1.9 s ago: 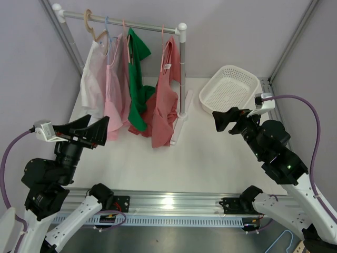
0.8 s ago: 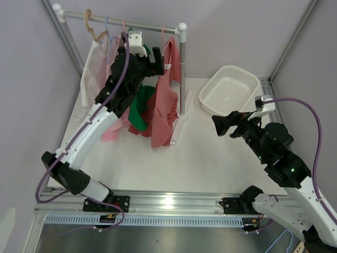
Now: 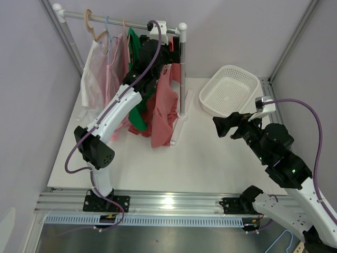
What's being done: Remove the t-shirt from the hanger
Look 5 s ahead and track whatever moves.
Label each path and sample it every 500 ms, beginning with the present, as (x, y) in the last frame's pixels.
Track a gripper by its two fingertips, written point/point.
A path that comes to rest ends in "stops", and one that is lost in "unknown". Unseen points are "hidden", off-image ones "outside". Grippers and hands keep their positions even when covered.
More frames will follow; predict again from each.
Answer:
red t-shirt: (161, 101) (161, 99) (155, 100) (151, 109) (151, 131) (152, 140) (152, 143) (153, 155) (158, 175) (214, 89) (228, 87)
green t-shirt: (138, 82) (138, 82) (137, 83) (138, 84) (140, 85) (141, 85) (140, 83) (141, 85) (141, 88) stops
pink hanger: (165, 57) hidden hidden hidden hidden (130, 117) (106, 140) (112, 115) (135, 85) (149, 63) (156, 62)
robot's left gripper: (156, 47)/(177, 48) (163, 48)/(163, 48) (146, 36)/(146, 36) (142, 66)/(142, 66) (142, 65)/(142, 65) (145, 69)/(145, 69) (108, 119)/(108, 119) (89, 113)/(89, 113) (141, 64)/(141, 64) (155, 38)/(155, 38) (163, 42)/(163, 42)
robot's right gripper: (214, 117)/(233, 114) (213, 117)/(232, 114) (204, 121)/(222, 115) (156, 153)/(161, 137) (147, 172)/(147, 172) (156, 171)/(156, 171) (158, 121)/(158, 121) (145, 144)/(159, 137) (164, 164)/(164, 164) (222, 58)/(222, 58) (235, 57)/(243, 61)

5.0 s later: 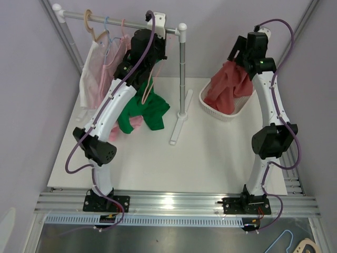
green t-shirt: (141, 89) (140, 87) (139, 87) (139, 87) (140, 86) (140, 83) (136, 82) (136, 104) (138, 111) (140, 124) (141, 127)
pink hanger: (130, 56) (130, 56) (130, 56) (130, 56) (131, 56) (131, 53) (127, 53) (120, 69) (123, 79) (123, 85) (121, 93)
robot's left gripper: (163, 43)/(163, 43) (145, 38)/(158, 40) (96, 40)/(116, 39) (118, 32)/(129, 33) (128, 41)/(136, 41) (130, 42)/(130, 42) (124, 37)/(124, 37) (117, 59)/(117, 59) (120, 69)/(120, 69) (121, 68)/(121, 68) (122, 78)/(122, 78)
robot's right gripper: (232, 56)/(247, 62) (226, 49)/(244, 56) (217, 53)/(234, 58) (216, 53)/(233, 58) (219, 49)/(238, 54) (217, 49)/(235, 54) (202, 60)/(220, 61) (154, 136)/(159, 120) (125, 156)/(131, 139) (127, 171)/(127, 171) (140, 160)/(140, 160)

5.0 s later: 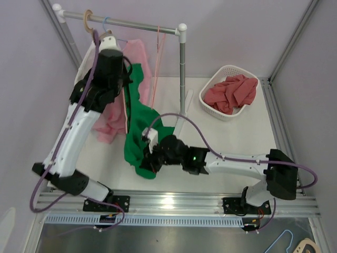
green t-shirt: (142, 128) (133, 126) (133, 130) (141, 137) (166, 133) (236, 61) (236, 85) (229, 96) stops
pink t-shirt: (118, 91) (118, 90) (117, 91) (117, 91) (121, 96) (125, 97) (121, 98) (121, 99) (119, 96) (120, 95) (121, 94)
pink hanger: (123, 89) (98, 138) (88, 147) (84, 147) (118, 90) (130, 60) (144, 56) (146, 60) (153, 60) (149, 61) (147, 62)
robot's left gripper: (124, 74)/(124, 74) (98, 105)/(98, 105) (91, 119)/(91, 119) (86, 120)/(86, 120) (121, 66)/(121, 66) (134, 37)/(134, 37) (152, 38)/(152, 38) (140, 43)/(155, 48) (93, 38)/(114, 42) (107, 42)/(120, 42) (114, 35)/(114, 35)
robot's right gripper: (139, 165)/(139, 165) (139, 132)/(139, 132) (130, 147)/(144, 137) (149, 147)/(150, 147) (178, 111)/(179, 111) (239, 47)/(241, 47) (235, 67)/(250, 73) (232, 62)/(250, 68) (224, 62)/(242, 68) (225, 56)/(243, 62) (228, 50)/(246, 57)

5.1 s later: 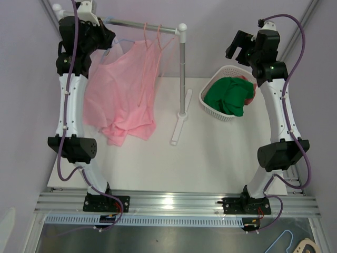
pink t-shirt: (122, 93) (119, 92) (120, 112) (123, 123) (122, 129) (129, 130) (132, 146) (134, 150) (156, 138) (210, 88) (229, 69)
pink hanger: (162, 63) (162, 64) (161, 64) (161, 64) (161, 64) (161, 64) (161, 64) (164, 65) (165, 62) (168, 56) (155, 59)
pink hanger: (147, 62) (147, 62) (148, 62) (151, 62) (150, 62) (152, 62) (151, 62) (152, 62) (152, 61) (155, 58) (144, 57)
blue hanger: (114, 51) (108, 49) hidden hidden hidden (102, 98) (83, 146) (72, 143) (96, 99) (120, 67) (126, 55)
robot's left gripper: (114, 34)/(114, 34) (102, 26)/(102, 26) (105, 61)/(105, 61) (102, 68)/(102, 68) (103, 72)/(103, 72) (113, 64)/(113, 64) (83, 124)/(83, 124) (58, 114)/(58, 114) (97, 65)/(97, 65) (114, 36)/(114, 36) (123, 19)/(123, 19)
robot's right gripper: (227, 50)/(246, 57) (215, 60)/(233, 63) (148, 127)/(155, 110) (111, 165)/(117, 147) (101, 164)/(101, 164) (116, 174)/(116, 174) (132, 138)/(138, 134) (130, 154)/(143, 144) (161, 166)/(161, 166) (228, 75)/(228, 75) (244, 55)/(244, 55)

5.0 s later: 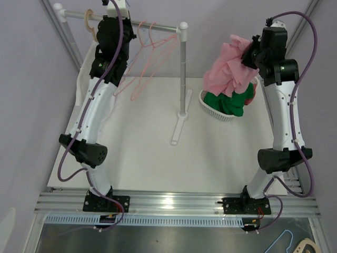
pink t-shirt: (231, 67) (240, 94) (245, 107) (245, 108) (245, 108) (245, 108) (245, 107) (245, 101) (240, 95) (235, 102) (236, 105)
white t-shirt: (100, 82) (102, 80) (103, 80) (103, 80) (103, 80) (103, 80) (103, 80) (103, 80) (104, 77) (107, 72) (107, 73)
pink hanger: (154, 59) (164, 54) (160, 59) (160, 60) (163, 61) (161, 61) stops
pink hanger: (144, 57) (151, 51) (149, 57) (151, 59) (151, 59) (155, 59) stops
blue hanger: (126, 54) (133, 43) (132, 43) (135, 54) (137, 55) stops
robot's left gripper: (125, 18)/(125, 18) (129, 15)/(129, 15) (128, 17)/(128, 17) (133, 34)/(133, 34) (137, 35)/(137, 35) (130, 42)/(151, 46) (114, 43)/(137, 47) (71, 47)/(95, 43) (82, 57)/(102, 52) (86, 50)/(105, 45) (73, 36)/(94, 30)
robot's right gripper: (245, 57)/(245, 57) (243, 69)/(260, 78) (244, 62)/(262, 71) (241, 65)/(257, 74) (239, 70)/(257, 78) (241, 102)/(256, 112) (247, 104)/(248, 105) (249, 80)/(249, 80) (232, 55)/(232, 55) (225, 92)/(225, 92) (219, 83)/(231, 91)

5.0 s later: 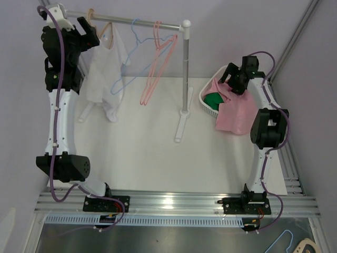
white t-shirt: (107, 73) (107, 71) (107, 70) (105, 70) (105, 77) (108, 102) (108, 114) (107, 115) (107, 113) (105, 113) (103, 115)
beige hanger: (100, 38) (98, 36) (96, 33) (92, 33) (86, 44) (84, 71) (86, 86) (86, 87) (85, 84) (83, 83) (79, 82)
robot's left gripper: (72, 34)/(94, 29) (80, 30)/(98, 26) (90, 26)/(90, 26) (83, 17)/(83, 17) (78, 31)/(78, 31) (74, 63)/(74, 63) (80, 78)/(80, 78) (81, 76)/(81, 76) (80, 74)/(80, 74) (89, 61)/(89, 61) (67, 48)/(67, 48)
robot's right gripper: (219, 83)/(232, 91) (224, 79)/(236, 87) (225, 75)/(237, 84) (223, 76)/(236, 84) (203, 78)/(219, 81) (150, 135)/(159, 121) (108, 146)/(116, 130) (99, 163)/(108, 146) (105, 155)/(105, 155) (117, 182)/(117, 182) (126, 184)/(126, 184)

